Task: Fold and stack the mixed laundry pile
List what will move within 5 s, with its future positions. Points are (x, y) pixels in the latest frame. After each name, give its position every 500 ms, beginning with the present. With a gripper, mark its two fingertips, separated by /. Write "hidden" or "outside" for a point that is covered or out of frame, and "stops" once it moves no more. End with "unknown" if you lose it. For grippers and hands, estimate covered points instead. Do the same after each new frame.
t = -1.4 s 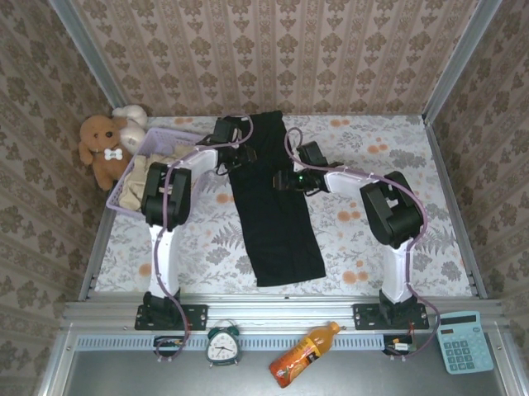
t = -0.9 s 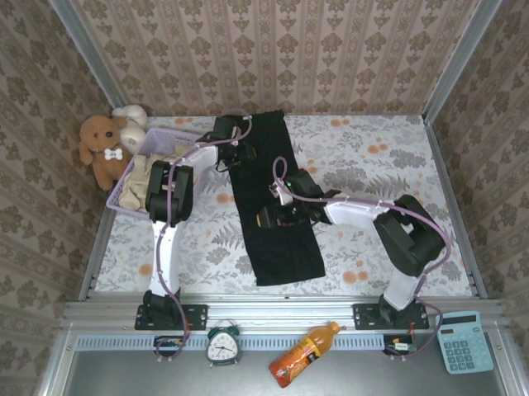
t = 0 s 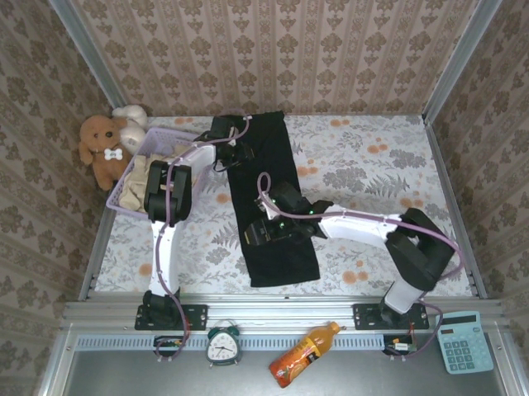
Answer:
black shirt: (269, 199) (271, 199) (273, 200) (275, 200) (281, 197) (286, 194) (286, 194) (286, 194) (286, 194) (286, 193) (283, 189)
robot's left gripper: (242, 161)/(249, 158) (241, 162)/(249, 159) (270, 172)/(279, 170) (291, 169)/(299, 167) (299, 168)/(307, 166) (282, 161)/(304, 155) (250, 205)/(271, 201) (242, 280)/(259, 276) (256, 280)/(268, 277) (281, 270)/(284, 269) (268, 269)/(269, 269)
robot's right gripper: (249, 237)/(262, 234) (288, 228)/(304, 229) (299, 237)/(304, 237) (300, 243)/(306, 244) (313, 242)/(319, 244) (306, 235)/(332, 242) (315, 246)/(333, 251) (321, 272)/(334, 274) (319, 268)/(330, 271) (320, 269)/(328, 271) (317, 258)/(318, 258)

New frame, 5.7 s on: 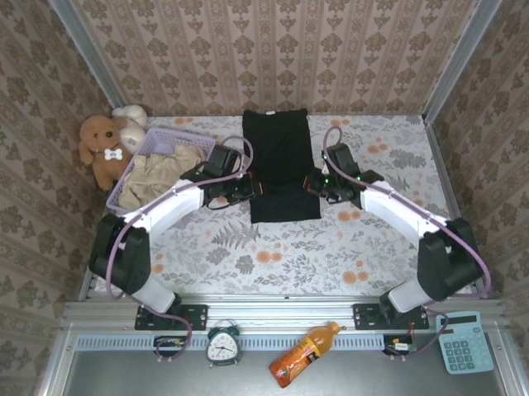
black shirt: (280, 166) (280, 163) (279, 161) (279, 161) (283, 184) (284, 193) (284, 198) stops
robot's left gripper: (259, 193)/(260, 193) (246, 159)/(261, 151) (252, 159)/(260, 156) (268, 203)/(269, 203) (272, 232)/(272, 232) (264, 242)/(276, 240) (246, 261)/(259, 259) (251, 260)/(264, 255) (250, 267)/(260, 262) (253, 266)/(254, 266) (252, 257)/(260, 254)
robot's right gripper: (308, 185)/(308, 185) (293, 145)/(305, 152) (303, 156)/(307, 158) (303, 201)/(304, 201) (309, 224)/(311, 225) (319, 234)/(331, 238) (320, 248)/(333, 251) (324, 255)/(327, 256) (318, 250)/(318, 250) stops

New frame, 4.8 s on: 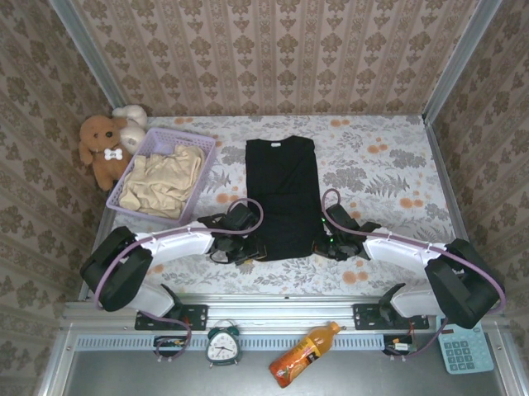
black shirt: (283, 199) (283, 199) (280, 203) (277, 191) (275, 177) (274, 173) (275, 174) (284, 186) (292, 198) stops
robot's left gripper: (252, 260)/(262, 256) (255, 255)/(256, 254) (253, 266)/(253, 265) (252, 221)/(253, 221) (237, 145)/(246, 139) (235, 137)/(250, 130) (259, 178)/(259, 178) (266, 197)/(266, 196) (301, 210)/(305, 208) (310, 213)/(311, 213) (302, 221)/(304, 221)
robot's right gripper: (315, 250)/(316, 250) (314, 250)/(315, 251) (315, 257)/(315, 258) (309, 212)/(310, 212) (295, 129)/(302, 134) (292, 132)/(309, 143) (291, 172)/(291, 172) (302, 184)/(303, 184) (306, 168)/(309, 170) (310, 195)/(310, 195) (315, 192)/(315, 193)

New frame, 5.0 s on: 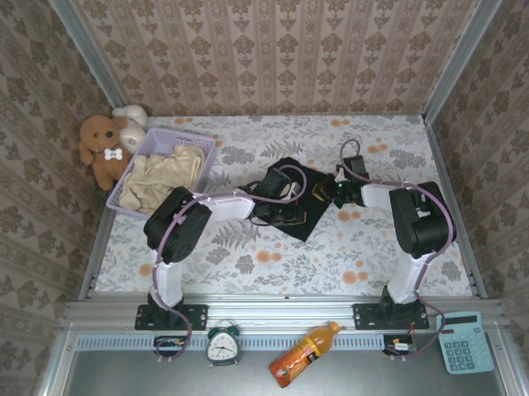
black shirt: (291, 199) (291, 199) (291, 199) (309, 202) (337, 207) (349, 203) (377, 197) (394, 196) stops
beige drawstring shorts: (162, 181) (162, 181) (162, 181) (162, 181) (162, 181) (162, 181) (162, 181) (163, 181) (170, 174) (202, 179) (251, 192)
robot's left gripper: (302, 221)/(304, 221) (304, 228)/(305, 228) (251, 164)/(260, 161) (214, 181)/(237, 172) (202, 180)/(227, 171) (187, 182)/(212, 171) (161, 185)/(186, 170) (148, 195)/(173, 180) (164, 171)/(165, 170) (220, 95)/(221, 95) (250, 144)/(274, 138)
robot's right gripper: (314, 193)/(315, 193) (328, 186)/(328, 187) (293, 180)/(311, 186) (299, 207)/(319, 213) (334, 201)/(356, 206) (338, 202)/(360, 207) (376, 195)/(399, 200) (389, 187)/(417, 196) (376, 164)/(403, 177) (371, 158)/(393, 174) (365, 161)/(384, 177)

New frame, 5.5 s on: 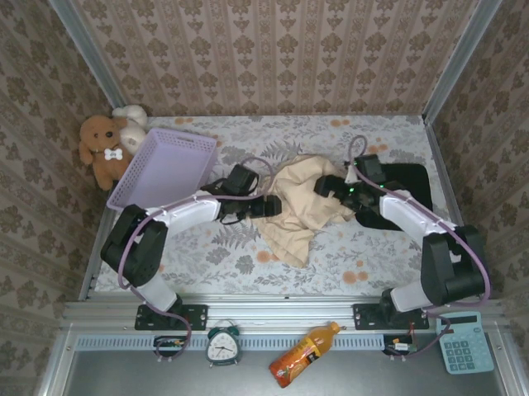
beige drawstring shorts: (299, 205) (298, 205) (286, 167) (287, 156) (274, 177) (275, 185) (281, 182) (287, 177) (294, 173) (292, 170) (288, 168)
robot's left gripper: (256, 212)/(277, 210) (271, 207)/(272, 207) (232, 131)/(233, 131) (208, 99)/(209, 99) (229, 86)/(245, 86) (241, 140)/(266, 140) (250, 198)/(262, 196) (254, 156)/(267, 153) (249, 164)/(273, 163) (241, 215)/(257, 209) (264, 214)/(266, 213)
robot's right gripper: (317, 189)/(337, 199) (321, 205)/(322, 205) (345, 136)/(346, 136) (344, 126)/(344, 126) (343, 114)/(356, 124) (345, 151)/(363, 161) (331, 178)/(349, 185) (335, 203)/(340, 206) (326, 207)/(343, 214) (323, 212)/(338, 216) (328, 208)/(330, 209)

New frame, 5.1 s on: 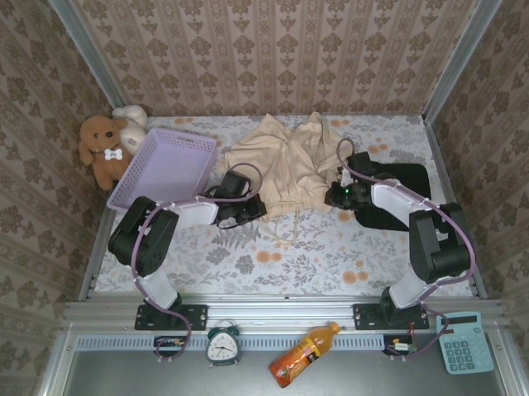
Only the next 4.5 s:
beige drawstring shorts: (287, 167) (289, 186) (290, 192) (289, 193) (288, 194) (288, 195) (289, 196) (291, 197) (287, 198) (284, 201)
robot's left gripper: (264, 212)/(265, 212) (248, 211)/(249, 211) (241, 194)/(263, 189) (260, 217)/(263, 216) (248, 220)/(249, 219) (244, 213)/(249, 212) (244, 209)/(246, 209) (237, 208)/(244, 206) (249, 235)/(250, 235) (307, 238)/(311, 237)
robot's right gripper: (327, 202)/(330, 203) (327, 215)/(333, 219) (328, 177)/(346, 183) (316, 178)/(324, 180) (344, 123)/(353, 127) (342, 165)/(354, 170) (368, 170)/(368, 170) (360, 187)/(370, 192) (318, 196)/(329, 200) (288, 165)/(300, 168)

